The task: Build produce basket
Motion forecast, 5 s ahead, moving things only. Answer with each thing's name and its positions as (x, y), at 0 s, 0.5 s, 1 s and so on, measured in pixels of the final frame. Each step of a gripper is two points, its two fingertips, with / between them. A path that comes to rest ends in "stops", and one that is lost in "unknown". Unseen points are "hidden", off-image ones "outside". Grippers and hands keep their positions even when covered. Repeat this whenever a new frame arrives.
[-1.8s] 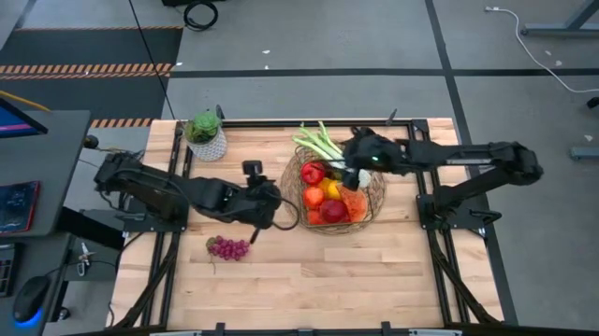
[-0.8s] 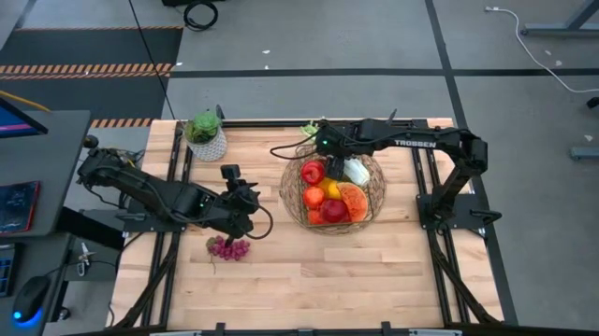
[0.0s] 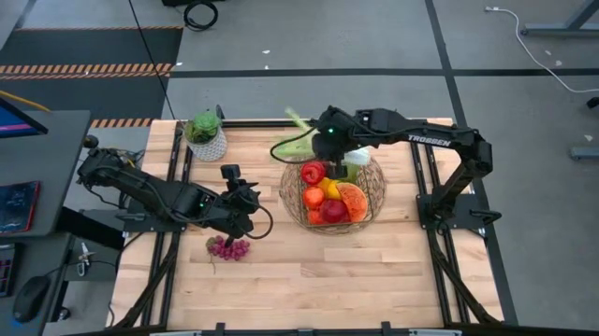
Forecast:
celery bunch: (321, 145) (307, 152) (314, 149) stops
robot's left gripper: (259, 183)/(261, 191) (259, 183)/(261, 192) (259, 183)/(261, 192) (259, 183)/(261, 192) (259, 183)/(261, 192) (259, 183)/(261, 191) (260, 182)/(262, 191) (255, 213)/(255, 222) (236, 223)/(237, 243) (225, 239)/(226, 258) (226, 241)/(227, 258)
robot's right gripper: (320, 153)/(320, 149) (308, 160)/(307, 156) (315, 159)/(314, 155) (317, 157)/(316, 150) (326, 162)/(323, 144) (351, 152)/(351, 140) (352, 151)/(353, 144) (359, 146)/(360, 139) (354, 157)/(356, 149) (352, 170)/(355, 163) (350, 169)/(353, 162)

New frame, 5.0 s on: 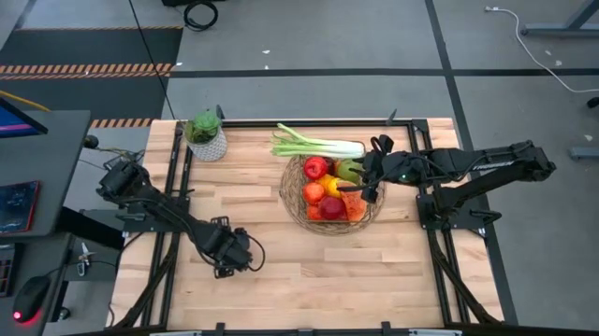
purple grape bunch: hidden hidden hidden (263, 233) (276, 237) (288, 241) (293, 240) (294, 237) (292, 234) (287, 231) (289, 230)
robot's left gripper: (226, 241)/(227, 258) (229, 243)/(229, 253) (226, 239)/(226, 247) (264, 233)/(265, 242) (280, 221)/(280, 230) (282, 240)/(283, 252) (290, 238)/(293, 256) (289, 235)/(292, 249) (287, 237)/(288, 242) (282, 233)/(282, 237) (282, 234)/(281, 238)
robot's right gripper: (350, 169)/(353, 162) (350, 169)/(353, 162) (350, 169)/(353, 162) (356, 172)/(359, 164) (362, 176)/(364, 168) stops

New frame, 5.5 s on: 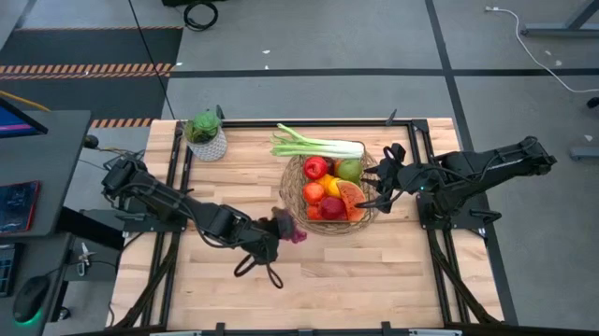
purple grape bunch: (291, 229) (300, 225) (307, 225) (327, 211) (328, 167) (326, 166) (324, 174) stops
robot's left gripper: (287, 227)/(284, 228) (299, 227)/(296, 225) (306, 227)/(304, 225) (320, 213)/(318, 213) (322, 164)/(323, 168) (321, 163)/(323, 167) (322, 170)/(324, 175) (309, 155)/(315, 173) (286, 157)/(292, 173) (265, 161)/(269, 174) (243, 167)/(245, 177)
robot's right gripper: (362, 179)/(364, 172) (364, 187)/(366, 179) (366, 197)/(367, 189) (368, 198)/(369, 190) (370, 198)/(371, 190) (369, 198)/(370, 190) (368, 198)/(370, 190) (371, 197)/(372, 190) (377, 196)/(379, 189) (374, 200)/(374, 199) (386, 194)/(386, 194)

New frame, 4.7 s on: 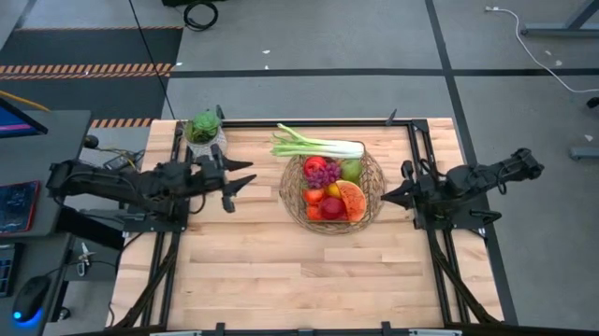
robot's left gripper: (256, 163)/(259, 175) (238, 165)/(240, 174) (237, 164)/(238, 168) (242, 179)/(242, 182) (231, 187)/(231, 190) (233, 192)/(233, 194) stops
robot's right gripper: (380, 198)/(380, 198) (385, 191)/(385, 191) (382, 181)/(382, 181) (376, 185)/(376, 185) stops

